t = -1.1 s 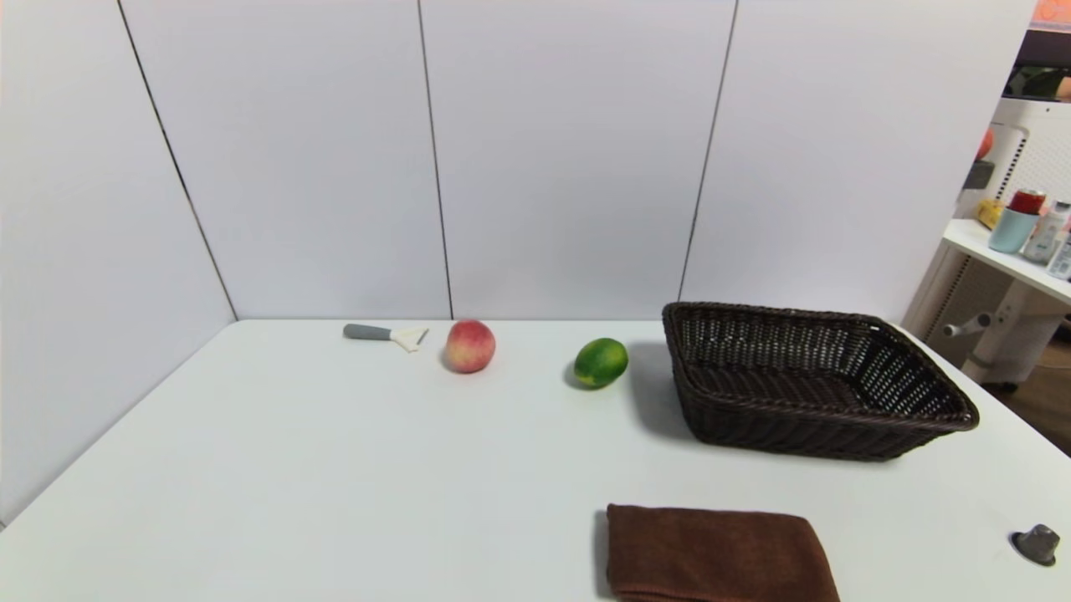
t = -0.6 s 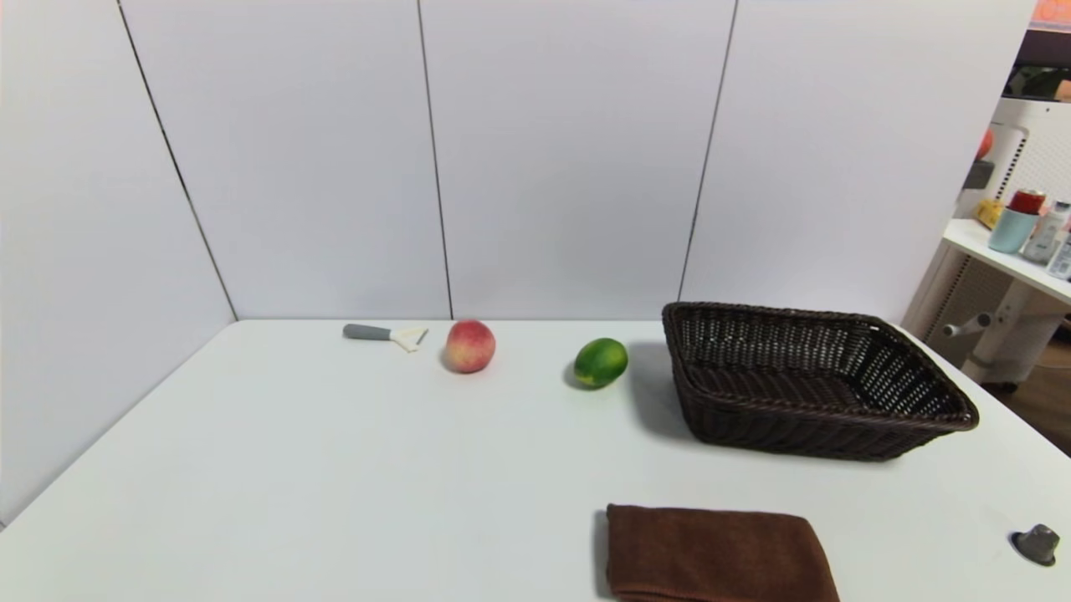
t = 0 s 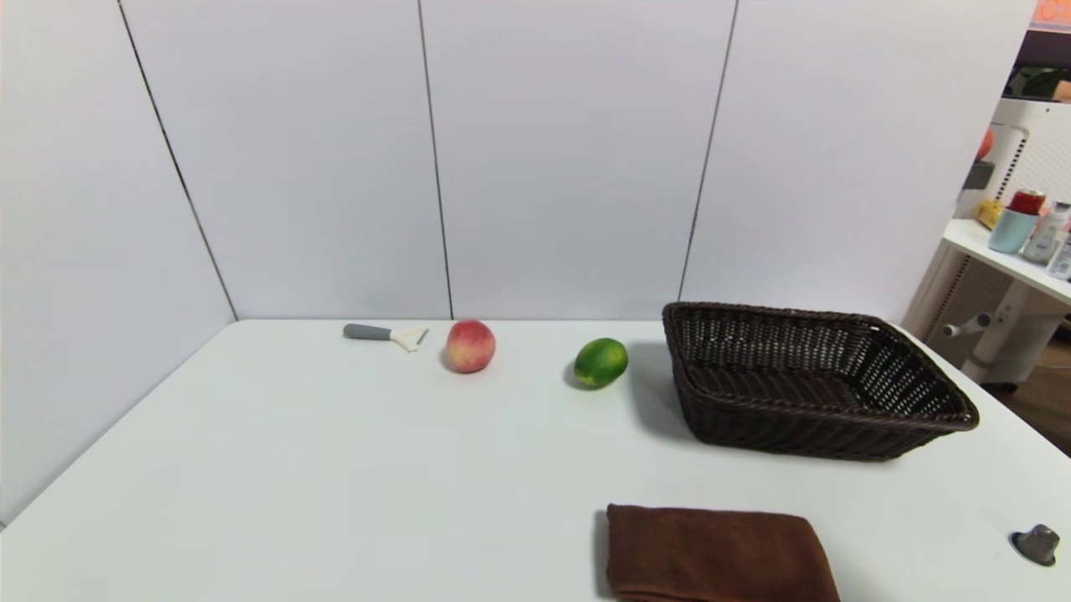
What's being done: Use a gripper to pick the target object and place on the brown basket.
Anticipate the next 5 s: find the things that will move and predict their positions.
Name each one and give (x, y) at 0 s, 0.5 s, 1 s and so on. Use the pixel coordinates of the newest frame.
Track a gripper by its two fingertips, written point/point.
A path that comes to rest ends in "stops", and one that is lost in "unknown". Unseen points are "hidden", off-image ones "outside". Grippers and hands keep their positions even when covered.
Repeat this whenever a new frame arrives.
brown folded towel: (718, 557) (718, 557) (718, 557) (718, 557) (717, 537) (716, 513) (740, 331) (790, 285) (803, 315) (773, 370) (771, 370)
robot's right gripper: (1065, 464)/outside (940, 575)/(914, 408) (815, 565)/(798, 438) (751, 576)/(738, 468) (732, 596)/(721, 517) (732, 527)/(730, 509) (752, 332)/(756, 317) (813, 269)/(820, 258) (806, 319)/(819, 297) (805, 341)/(833, 299) (835, 304)/(889, 262)

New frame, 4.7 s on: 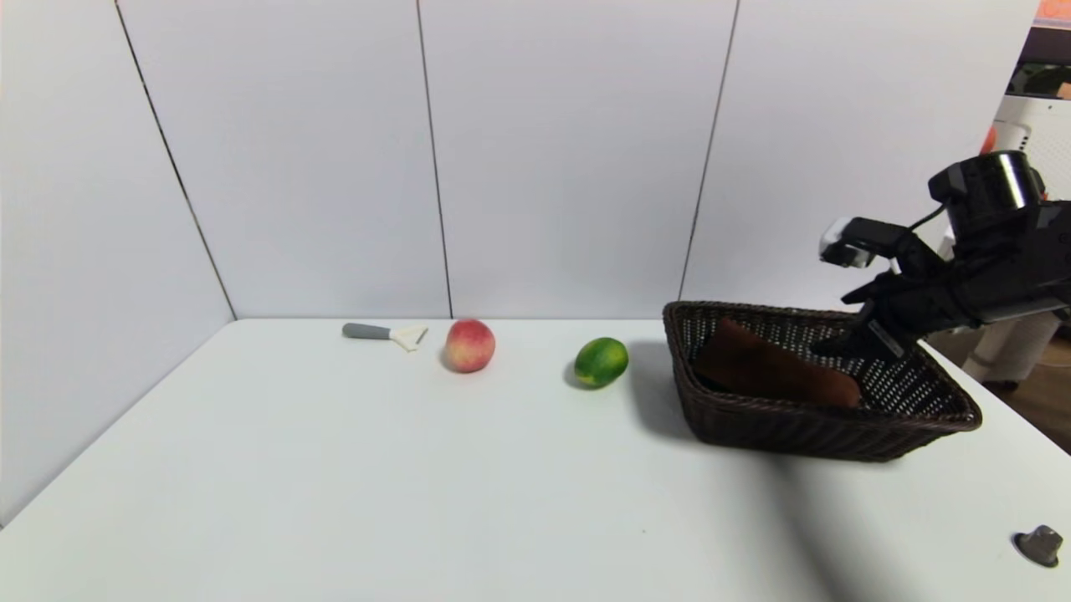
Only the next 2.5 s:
robot's right gripper: (813, 337)/(846, 292) (853, 295)/(918, 257) (974, 393)/(1068, 356) (1031, 567)/outside outside outside

